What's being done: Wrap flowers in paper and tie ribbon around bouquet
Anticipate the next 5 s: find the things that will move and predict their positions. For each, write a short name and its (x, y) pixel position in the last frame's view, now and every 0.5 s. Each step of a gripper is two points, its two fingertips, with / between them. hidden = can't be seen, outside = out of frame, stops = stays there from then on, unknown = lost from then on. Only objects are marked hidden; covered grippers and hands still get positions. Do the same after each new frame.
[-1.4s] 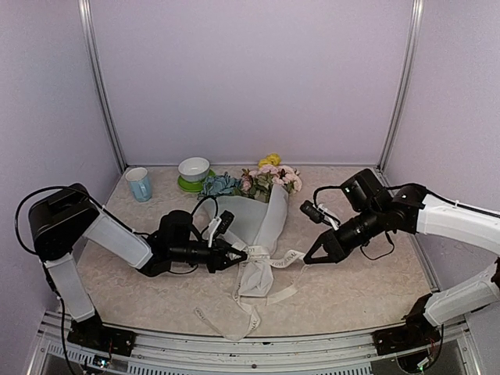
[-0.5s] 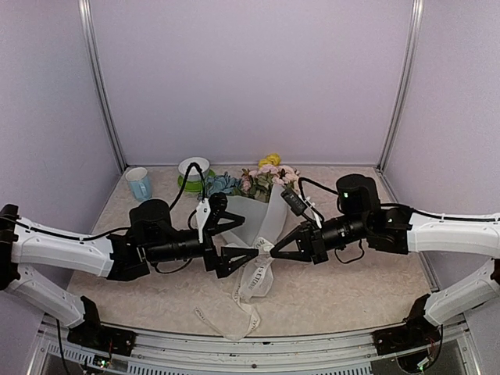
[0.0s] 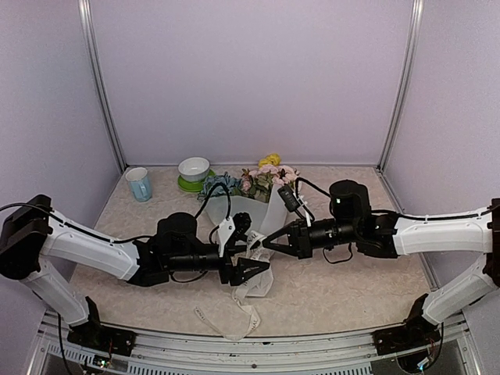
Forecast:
robot's left gripper: (260, 244)/(268, 266) (254, 236)/(262, 254) (256, 252)/(256, 253) (248, 243)/(248, 243) (249, 249)/(249, 249) (250, 250)/(251, 252) (245, 239)/(261, 261) (244, 240)/(261, 256) (249, 248)/(249, 248) (246, 244)/(262, 262) (254, 244)/(255, 245)
robot's right gripper: (263, 244)/(263, 244) (267, 252)/(267, 252) (268, 255)/(268, 255) (248, 284)/(250, 276) (250, 236)/(255, 228) (248, 249)/(248, 249) (249, 244)/(249, 244) (246, 240)/(247, 240) (248, 241)/(248, 241) (248, 234)/(248, 234) (248, 236)/(248, 236)

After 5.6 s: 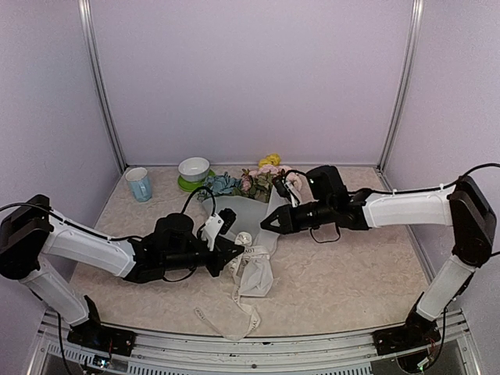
robot's left gripper: (242, 248)/(243, 248) (243, 255)/(243, 256) (243, 260)/(243, 260) (244, 259)/(244, 259) (243, 260)/(243, 260) (249, 255)/(249, 255) (252, 253)/(252, 253) (252, 252)/(252, 252) (253, 251)/(253, 251) (244, 241)/(255, 254) (225, 218)/(243, 239)
robot's right gripper: (261, 227)/(264, 226) (252, 244)/(255, 242) (255, 251)/(257, 249) (254, 250)/(254, 250) (253, 244)/(253, 243) (252, 243)/(252, 243) (256, 237)/(260, 236) (261, 235)/(263, 234) (253, 245)/(255, 245) stops

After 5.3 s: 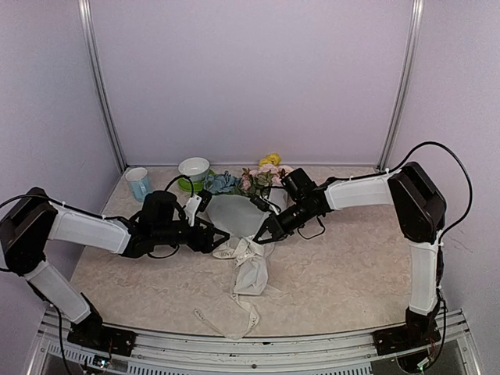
cream printed ribbon: (238, 276) (239, 274) (241, 272) (241, 273) (241, 273) (235, 265) stops
robot's left gripper: (214, 227)/(229, 237) (214, 252)/(220, 254) (216, 252)/(216, 252) (206, 244)/(223, 259) (222, 249)/(232, 261) (218, 242)/(218, 242) (221, 242)/(224, 245) (209, 241)/(220, 247) (211, 239)/(211, 239) (197, 241)/(208, 244) (206, 247)/(206, 247)
robot's right gripper: (255, 242)/(255, 242) (256, 242)/(256, 242) (266, 232)/(266, 232) (273, 243)/(273, 243) (272, 242)/(272, 242) (272, 244)/(273, 244) (274, 249)/(274, 249) (273, 248)/(273, 248) stops

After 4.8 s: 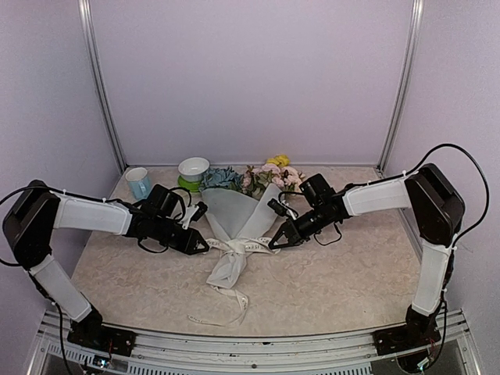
cream printed ribbon: (235, 264) (231, 260) (235, 264) (238, 268) (243, 265) (246, 265) (246, 266) (246, 266) (246, 266) (248, 266) (255, 264)
robot's left gripper: (205, 248)/(208, 249) (210, 227)/(210, 227) (214, 233)/(214, 233) (237, 251)/(237, 251) (237, 233)/(238, 233) (242, 228)/(242, 229) (240, 225)/(247, 231) (218, 211)/(236, 224) (206, 265)/(222, 272) (231, 277)/(232, 277) (226, 278)/(226, 279)
robot's right gripper: (270, 247)/(270, 247) (270, 251)/(271, 251) (279, 268)/(280, 268) (278, 253)/(283, 252) (266, 225)/(273, 222) (247, 226)/(251, 222) (244, 233)/(248, 227) (238, 231)/(243, 223) (227, 241)/(234, 231) (234, 238)/(235, 238) (248, 225)/(248, 225)

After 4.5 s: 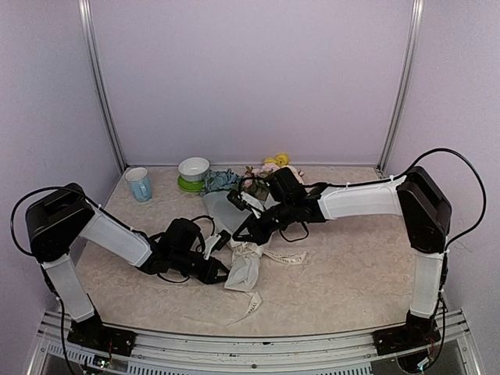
paper-wrapped flower bouquet: (249, 211) (254, 211) (258, 211) (261, 211) (264, 212) stops
cream printed ribbon: (248, 266) (255, 264) (262, 262) (269, 261) (274, 260) (275, 259) (271, 255) (268, 247) (268, 252) (264, 259) (261, 262)
robot's left gripper: (231, 277)/(232, 277) (225, 278)/(227, 279) (237, 274)/(251, 292) (242, 284)/(251, 308) (246, 291)/(250, 317) (251, 309)/(251, 310) (224, 277)/(224, 278) (194, 245)/(194, 246) (201, 263)/(201, 263) (202, 307)/(203, 307) (197, 321)/(197, 321)
robot's right gripper: (235, 237)/(235, 237) (248, 225)/(248, 225) (253, 223)/(253, 223) (267, 217)/(267, 217) (273, 218)/(273, 218) (274, 223)/(274, 223) (275, 226)/(275, 226) stops

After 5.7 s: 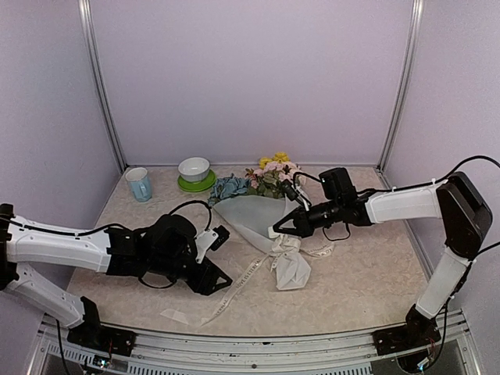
robot's left gripper: (217, 270)/(231, 281) (265, 233)/(272, 241) (273, 246)/(275, 249) (271, 244)/(275, 252) (279, 245)/(280, 247) (279, 246)/(279, 246) (287, 204)/(287, 204) (261, 238)/(270, 247) (270, 248)/(274, 252) (274, 242)/(274, 242) (276, 233)/(276, 234)
robot's right gripper: (275, 228)/(275, 228) (273, 225)/(273, 225) (285, 220)/(289, 218) (291, 228)/(296, 226) (293, 231)/(298, 229) (293, 234)/(299, 231) (288, 227)/(292, 222) (288, 222)/(293, 217) (289, 224)/(294, 220) (292, 227)/(297, 223) (308, 235)/(316, 233)

